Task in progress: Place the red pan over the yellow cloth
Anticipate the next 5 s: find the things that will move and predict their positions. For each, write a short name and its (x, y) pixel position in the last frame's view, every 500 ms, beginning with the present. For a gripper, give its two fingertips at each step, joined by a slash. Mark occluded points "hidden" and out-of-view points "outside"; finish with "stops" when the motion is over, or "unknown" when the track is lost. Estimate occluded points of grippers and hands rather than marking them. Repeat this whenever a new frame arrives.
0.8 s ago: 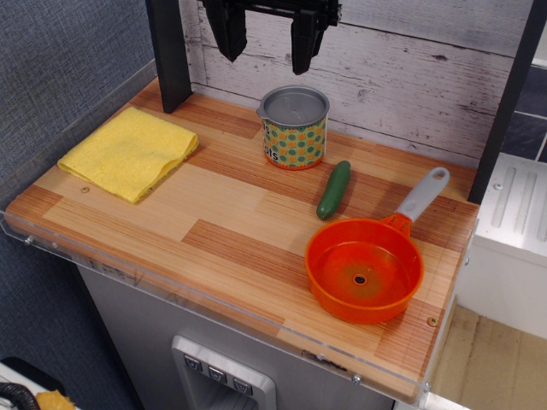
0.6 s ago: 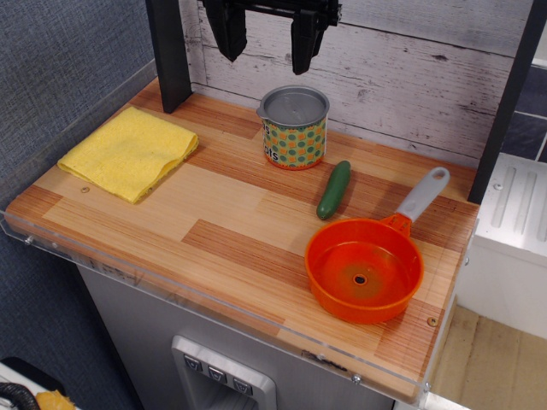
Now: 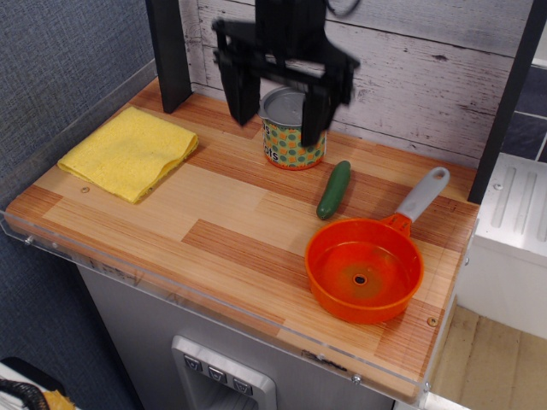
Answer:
red pan with grey handle: (371, 261) (371, 261) (371, 261) (371, 261) (368, 264) (338, 230) (246, 161) (181, 133) (154, 126) (137, 129) (119, 135)
black robot gripper: (243, 124)/(309, 145) (268, 181)/(320, 214) (282, 220)/(324, 258) (293, 245)/(318, 268) (299, 246)/(313, 260) (270, 213)/(282, 224) (180, 155)/(193, 165) (124, 133)/(136, 141) (103, 124)/(115, 133) (88, 127)/(99, 135) (70, 135)/(81, 143)

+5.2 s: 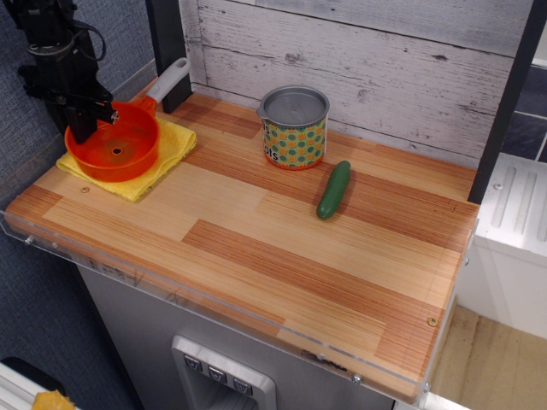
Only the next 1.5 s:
black robot gripper: (69, 135)/(80, 143) (53, 126)/(93, 134) (59, 105)/(113, 117) (115, 102)/(175, 116)

